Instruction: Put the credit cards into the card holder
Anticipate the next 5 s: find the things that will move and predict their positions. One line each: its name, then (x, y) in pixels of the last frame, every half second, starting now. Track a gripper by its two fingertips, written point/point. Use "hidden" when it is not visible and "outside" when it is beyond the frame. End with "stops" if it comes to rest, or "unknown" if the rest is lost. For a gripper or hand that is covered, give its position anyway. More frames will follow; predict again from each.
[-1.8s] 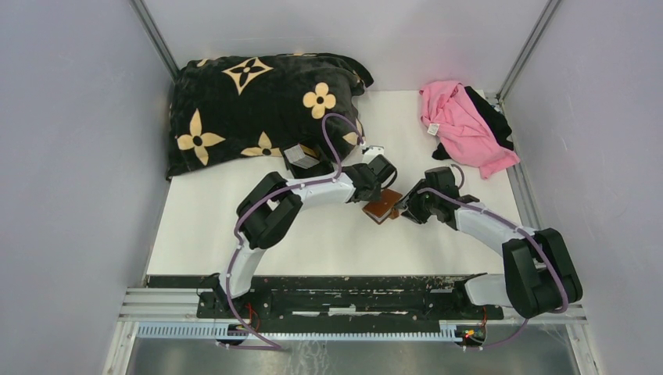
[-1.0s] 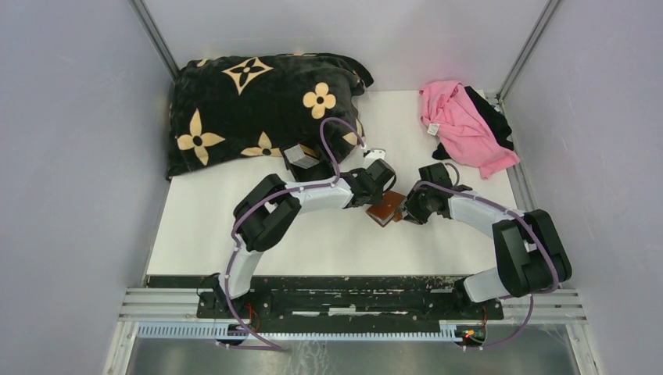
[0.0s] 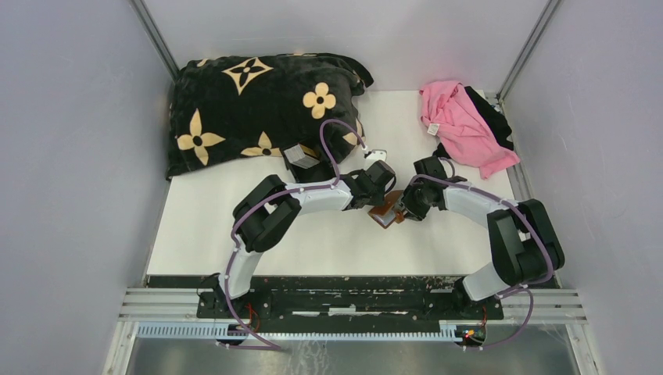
robot's right gripper: (395, 208)/(404, 215) (398, 212)/(406, 217) (403, 211)/(410, 216) (403, 217)/(413, 222) (399, 225)/(412, 229) (404, 225)/(416, 228) (412, 222)/(424, 223) (411, 222)/(424, 223) (404, 227)/(418, 228) (397, 227)/(411, 229) (389, 226)/(403, 227)

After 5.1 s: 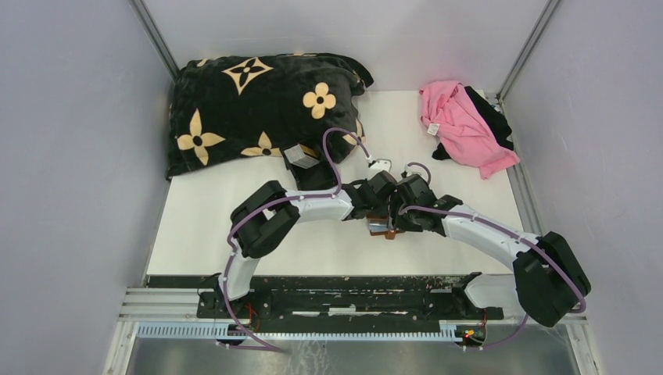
brown leather card holder: (382, 222) (379, 222) (378, 223) (377, 226) (375, 229) (374, 230) (374, 231) (375, 233) (379, 241) (381, 249) (380, 254)
robot's left gripper: (379, 207)/(386, 208) (377, 206)/(384, 207) (377, 207)/(384, 208) (377, 210)/(384, 211) (375, 213)/(382, 213) (373, 213)/(380, 214) (372, 214)/(380, 214) (372, 215)/(379, 216) (371, 221)/(379, 222) (363, 235)/(371, 236) (364, 243)/(372, 244)
robot's right gripper: (387, 225)/(401, 226) (384, 224)/(395, 225) (389, 234)/(394, 234) (388, 235)/(395, 235) (384, 237)/(394, 238) (380, 237)/(389, 238) (380, 241)/(382, 241) (383, 238)/(384, 238) (390, 245)/(390, 245) stops

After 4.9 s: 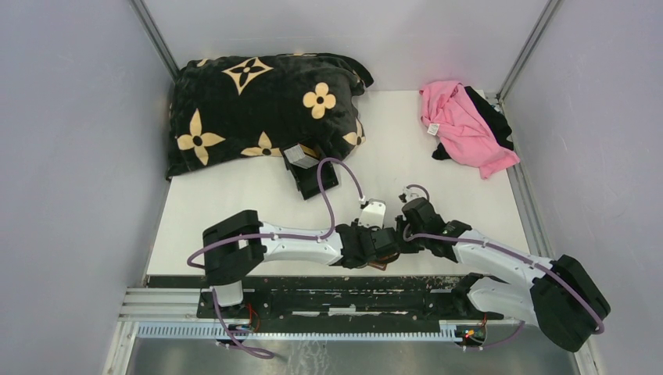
brown leather card holder: (380, 254) hidden hidden hidden hidden hidden (379, 227) (376, 225) (374, 224) hidden hidden
robot's left gripper: (363, 243)/(372, 245) (356, 243)/(364, 244) (349, 236)/(358, 237) (349, 232)/(358, 232) (354, 229)/(363, 229) (356, 229)/(364, 229) (356, 229)/(363, 228) (356, 229)/(363, 229) (356, 230)/(363, 229) (342, 232)/(350, 231) (318, 229)/(326, 228)
robot's right gripper: (391, 247)/(391, 247) (378, 235)/(378, 235) (369, 227)/(369, 227) (372, 229)/(372, 229) (378, 231)/(378, 231) (386, 238)/(386, 238) (385, 238)/(385, 238) (380, 234)/(380, 234) (377, 232)/(377, 232) (373, 225)/(373, 225) (374, 221)/(374, 221)

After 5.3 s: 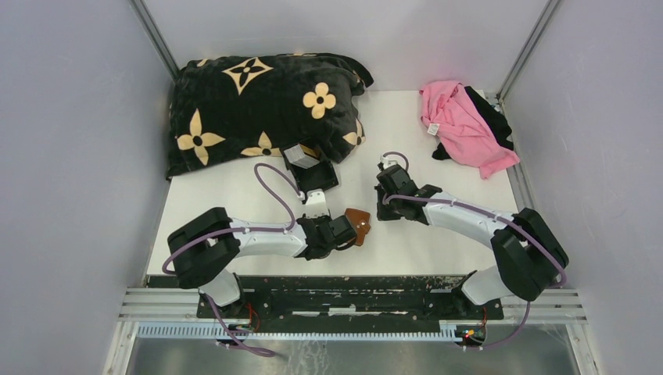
robot's left gripper: (320, 231)/(327, 229) (328, 229)/(333, 228) (335, 230)/(340, 229) (338, 231)/(343, 230) (334, 235)/(339, 233) (337, 235)/(341, 232) (341, 235)/(345, 232) (342, 235)/(346, 232) stops
robot's right gripper: (378, 214)/(378, 214) (374, 220)/(374, 220) (361, 211)/(361, 211) (357, 196)/(358, 196) (355, 195)/(363, 193) (352, 209)/(361, 206) (355, 216)/(364, 211) (351, 213)/(360, 208) (356, 212)/(361, 209) stops

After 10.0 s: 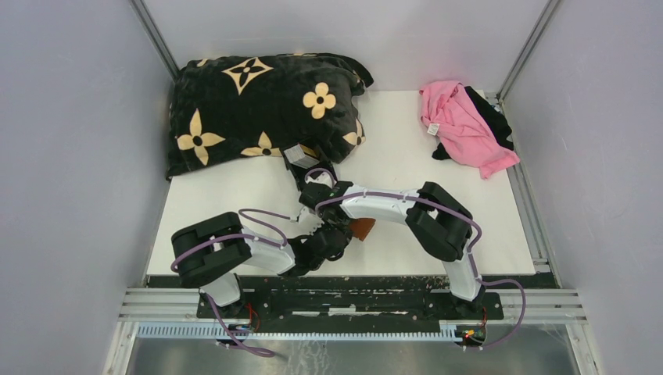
brown leather card holder: (356, 225) (355, 225) (354, 225) (353, 225) (352, 226) (352, 226) (336, 227) (324, 229) (322, 231) (325, 227) (328, 225)
robot's left gripper: (349, 234)/(352, 232) (349, 235)/(351, 233) (349, 235)/(350, 233) (349, 235)/(350, 234) (348, 236)/(349, 235) (347, 237)/(348, 236) (337, 239)/(339, 237) (322, 242)/(325, 240) (310, 243)/(312, 241) (305, 233)/(307, 231) (307, 226)/(309, 223)
robot's right gripper: (355, 216)/(356, 216) (354, 217)/(355, 216) (354, 218)/(354, 217) (353, 219)/(354, 219) (351, 221)/(352, 220) (350, 223)/(352, 220) (332, 224)/(338, 221) (317, 228)/(326, 223) (314, 230)/(326, 225) (319, 230)/(332, 225) (321, 218)/(332, 213)

